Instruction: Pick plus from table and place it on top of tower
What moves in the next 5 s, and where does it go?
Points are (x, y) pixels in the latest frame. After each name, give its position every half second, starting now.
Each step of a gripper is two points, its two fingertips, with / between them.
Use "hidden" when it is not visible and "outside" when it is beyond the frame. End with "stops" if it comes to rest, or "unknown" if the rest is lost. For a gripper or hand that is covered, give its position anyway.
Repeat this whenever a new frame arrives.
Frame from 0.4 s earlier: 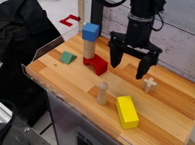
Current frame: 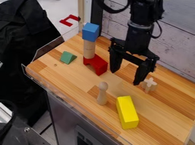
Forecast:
wooden plus block: (149, 85) (149, 85) (149, 85) (149, 85) (149, 85) (149, 83) (146, 72) (140, 53) (127, 32) (114, 23) (102, 22)
black gripper: (113, 72)/(136, 85) (120, 73)/(140, 86) (127, 73)/(144, 87) (133, 74)/(148, 88) (137, 78)/(150, 91) (139, 81)/(150, 92) (137, 73)/(148, 81) (131, 57)/(143, 64) (118, 36)/(130, 42) (106, 27)/(119, 32) (94, 26)/(108, 30)

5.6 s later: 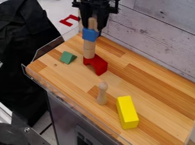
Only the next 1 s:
black gripper: (86, 28)/(100, 31) (84, 27)/(98, 29) (78, 22)/(102, 25)

